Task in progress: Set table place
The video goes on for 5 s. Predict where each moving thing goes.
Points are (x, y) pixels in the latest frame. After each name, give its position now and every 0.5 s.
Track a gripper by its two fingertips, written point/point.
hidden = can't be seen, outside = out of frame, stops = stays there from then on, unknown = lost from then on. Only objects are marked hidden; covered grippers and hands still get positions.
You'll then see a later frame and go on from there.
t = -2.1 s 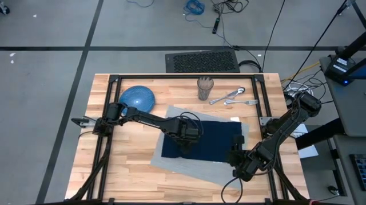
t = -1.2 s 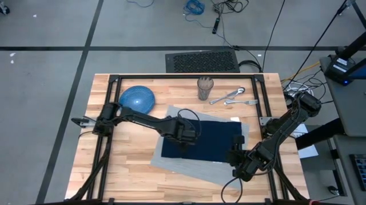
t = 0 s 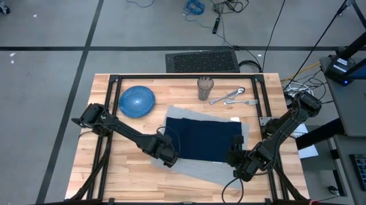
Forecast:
dark blue cloth napkin: (202, 140) (202, 140) (208, 140) (208, 141) (208, 141) (208, 141) (208, 141) (208, 141) (208, 142) (211, 144) (212, 148)
gray placemat: (202, 146) (202, 146) (208, 145) (209, 146) (209, 146) (209, 146) (209, 146) (209, 146) (210, 146) (213, 149) (214, 153)
robot's left gripper: (161, 150)/(166, 155) (160, 154)/(165, 158) (168, 159)/(169, 160) (169, 159)/(169, 159) (167, 159)/(167, 159) (171, 160)/(171, 160) (169, 158)/(169, 158) (168, 156)/(170, 160) (169, 152)/(172, 158) (172, 152)/(174, 158) (173, 147)/(175, 152)
robot's right gripper: (225, 157)/(225, 152) (225, 157)/(224, 152) (224, 157)/(224, 152) (222, 156)/(221, 151) (201, 147)/(200, 143) (192, 144)/(190, 140) (199, 156)/(196, 152) (196, 145)/(194, 141) (197, 144)/(195, 140) (212, 155)/(209, 151) (200, 156)/(197, 152)

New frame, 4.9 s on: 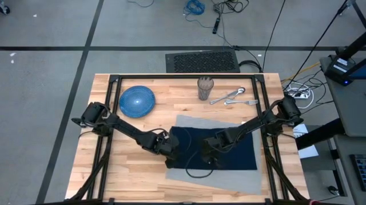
robot's left gripper: (173, 148)/(176, 154) (171, 144)/(173, 150) (175, 145)/(176, 151) (175, 146)/(177, 152) (184, 147)/(185, 153) (187, 145)/(189, 150) (187, 140)/(191, 144) (191, 144)/(195, 149) (187, 142)/(191, 147) (192, 147)/(192, 148) (192, 146)/(192, 146)
robot's right gripper: (203, 158)/(201, 154) (203, 150)/(200, 146) (213, 153)/(211, 148) (209, 154)/(207, 150) (202, 155)/(200, 151) (201, 153)/(199, 149) (202, 152)/(201, 148) (205, 154)/(203, 149) (206, 155)/(204, 150) stops

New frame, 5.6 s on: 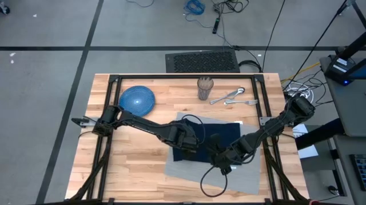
dark blue cloth napkin: (207, 142) (208, 142) (209, 142) (213, 143) (215, 143) (216, 144) stops
robot's left gripper: (183, 139)/(183, 139) (183, 137)/(183, 137) (188, 136)/(188, 136) (200, 135)/(200, 135) (204, 135)/(204, 135) (206, 142)/(207, 143) (210, 142)/(213, 148) (195, 135)/(198, 141) (190, 135)/(193, 140) (198, 147)/(200, 152) (205, 150)/(206, 156)
robot's right gripper: (209, 158)/(208, 153) (222, 162)/(220, 157) (230, 162)/(229, 157) stops

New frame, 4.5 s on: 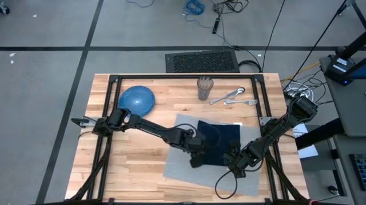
dark blue cloth napkin: (218, 144) (218, 144) (218, 145) (218, 145) (218, 145) (218, 145) (218, 145) (218, 145) (220, 150) (222, 152) (220, 153)
gray placemat: (213, 154) (213, 154) (213, 154) (213, 154) (213, 154) (213, 154) (213, 154) (213, 154) (216, 159) (218, 161) (217, 162)
robot's left gripper: (199, 148)/(200, 153) (206, 151)/(208, 156) (206, 153)/(207, 159) (201, 146)/(203, 152) (209, 155)/(210, 160) (213, 151)/(215, 156) (216, 152)/(217, 157) (190, 142)/(191, 147) (201, 149)/(202, 155) (202, 154)/(203, 159) (199, 155)/(199, 161)
robot's right gripper: (229, 164)/(229, 159) (229, 164)/(229, 159) (229, 164)/(229, 159) (231, 164)/(231, 159) (230, 163)/(229, 158) (225, 152)/(225, 148) (219, 160)/(218, 155) (213, 159)/(213, 154) (216, 162)/(216, 158) (218, 152)/(218, 149) (215, 140)/(215, 137)

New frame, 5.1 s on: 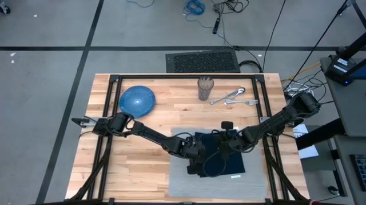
dark blue cloth napkin: (219, 153) (216, 154) (215, 154) (213, 153) stops
gray placemat: (216, 162) (214, 163) (212, 163) stops
robot's left gripper: (198, 156)/(198, 161) (195, 157)/(195, 163) (190, 156)/(190, 162) (190, 156)/(190, 161) (190, 156)/(190, 161) (190, 156)/(190, 162) (190, 156)/(190, 162) (190, 156)/(190, 162) (190, 157)/(190, 162) (193, 156)/(194, 162) (195, 155)/(195, 161)
robot's right gripper: (216, 140)/(216, 137) (218, 140)/(218, 137) (227, 151)/(227, 148) (230, 144)/(231, 141) (226, 140)/(228, 135) (228, 141)/(230, 137) (225, 145)/(227, 140) (224, 144)/(224, 144) (224, 143)/(224, 143) (223, 141)/(223, 141) (219, 143)/(219, 143)

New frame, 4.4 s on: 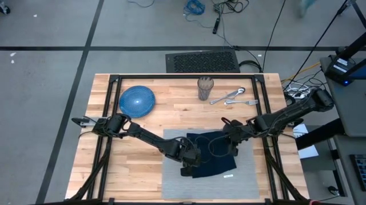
dark blue cloth napkin: (212, 153) (211, 154) (211, 154) (208, 154) (203, 154) (201, 155) stops
robot's left gripper: (191, 157)/(191, 162) (195, 156)/(195, 161) (196, 150)/(196, 156) (188, 147)/(189, 154) (181, 147)/(181, 154) (177, 148)/(178, 155) (176, 148)/(177, 154) stops
robot's right gripper: (223, 142)/(223, 142) (219, 142)/(219, 142) (215, 142)/(215, 142) (210, 143)/(210, 143) (198, 143)/(198, 143) (198, 152)/(199, 147) (191, 154)/(192, 148) (198, 160)/(198, 153) (216, 160)/(216, 152) stops

